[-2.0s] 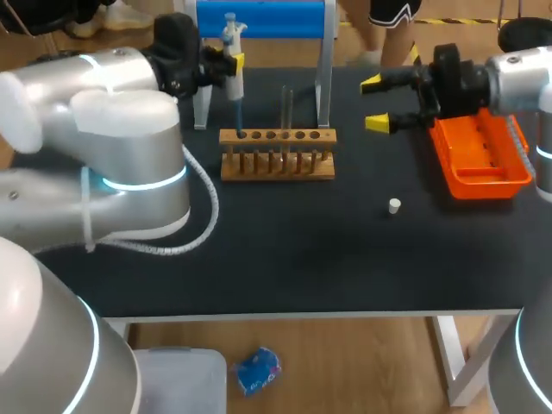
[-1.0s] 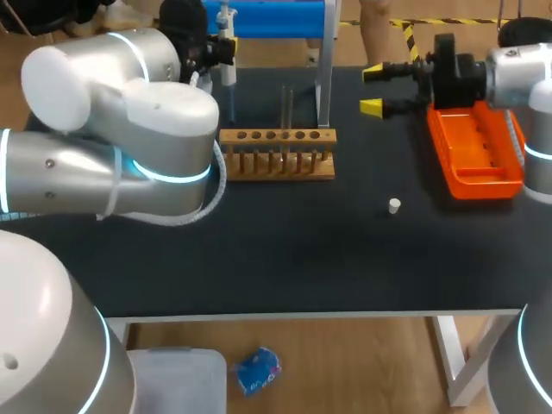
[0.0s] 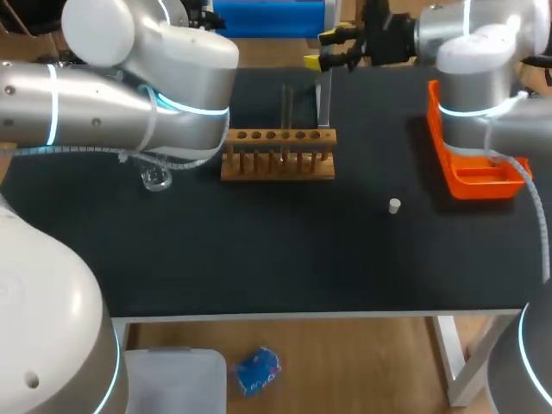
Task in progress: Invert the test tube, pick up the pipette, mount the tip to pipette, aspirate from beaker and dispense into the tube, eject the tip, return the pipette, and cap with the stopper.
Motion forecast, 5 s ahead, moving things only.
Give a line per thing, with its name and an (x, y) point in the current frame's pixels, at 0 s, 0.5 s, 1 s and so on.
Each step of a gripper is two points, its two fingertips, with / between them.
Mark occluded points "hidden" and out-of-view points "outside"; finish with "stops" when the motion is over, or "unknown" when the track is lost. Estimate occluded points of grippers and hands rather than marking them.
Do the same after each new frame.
white pipette with blue shaft: (210, 21) hidden hidden hidden hidden hidden hidden (211, 27) (212, 28) (214, 30) (215, 32)
robot's left gripper: (202, 17)/(213, 18) (204, 15)/(215, 16) (206, 14)/(217, 15) (205, 17)/(216, 18) (207, 9)/(218, 11) (207, 10)/(218, 12) (207, 15)/(218, 17) (208, 19)/(219, 21) (208, 23)/(219, 25) (209, 25)/(220, 26) (206, 24)/(224, 26)
robot's right gripper: (302, 60)/(314, 41) (280, 52)/(294, 34) (270, 47)/(287, 28) stops

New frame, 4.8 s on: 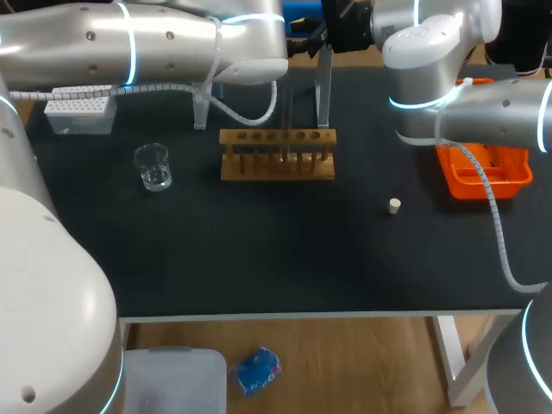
robot's left gripper: (206, 25)/(224, 27) (206, 27)/(224, 29) (215, 31)/(236, 35) (218, 48)/(253, 64) (216, 57)/(245, 79) (226, 60)/(248, 85) (244, 68)/(257, 94) (256, 70)/(264, 96) (264, 72)/(272, 98) (268, 74)/(278, 100) (270, 76)/(280, 102)
robot's right gripper: (270, 48)/(287, 29) (270, 48)/(287, 29) (270, 48)/(287, 29) (275, 45)/(288, 22) (300, 55)/(308, 27) (316, 66)/(323, 38) (358, 101)/(367, 71) (396, 147)/(407, 118) (407, 187)/(421, 160) (409, 198)/(423, 172) (408, 198)/(423, 171)

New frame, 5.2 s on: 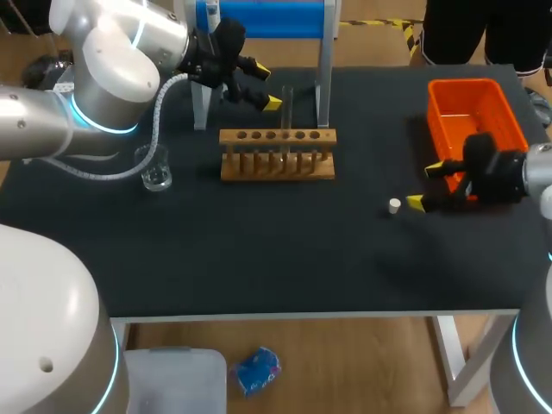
small white stopper: (394, 206) (394, 206) (394, 206) (394, 206) (394, 206) (394, 206) (394, 206) (394, 206) (393, 205) (389, 184) (379, 137)
robot's right gripper: (407, 200)/(423, 174) (396, 207)/(409, 188) (390, 208)/(401, 193) (386, 207)/(395, 195) (385, 207)/(393, 197) (384, 208)/(391, 197) (383, 209)/(391, 198) (385, 208)/(391, 200) (386, 206)/(390, 201) (382, 183)/(385, 178) (374, 136)/(376, 130)

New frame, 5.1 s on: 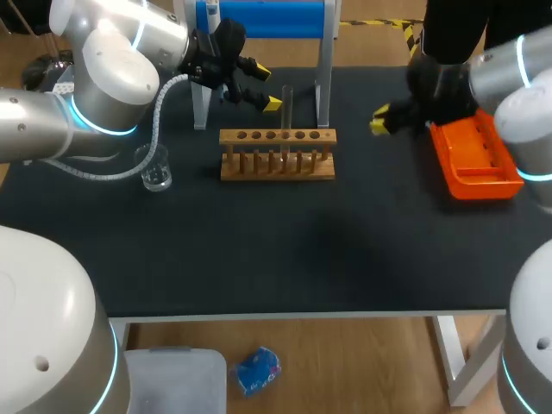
small white stopper: (377, 128) (347, 90) (314, 76) (311, 77) (305, 80) (297, 83) (291, 86) stops
robot's right gripper: (370, 126)/(372, 120) (340, 89)/(341, 83) (307, 75)/(307, 69) (306, 74)/(306, 69) (292, 82)/(292, 76) (285, 86)/(285, 80) (284, 87)/(284, 81) (283, 83)/(283, 77) (281, 84)/(281, 79) stops

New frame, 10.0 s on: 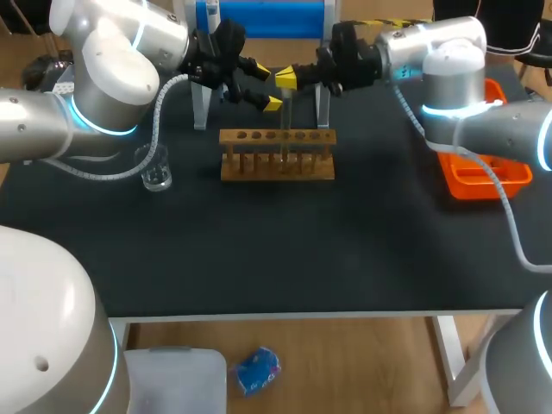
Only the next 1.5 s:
robot's left gripper: (270, 77)/(280, 102) (270, 77)/(280, 102) (268, 74)/(279, 99) (236, 72)/(256, 95)
robot's right gripper: (273, 83)/(273, 83) (274, 80)/(273, 80) (284, 73)/(282, 67) (325, 90)/(317, 64)

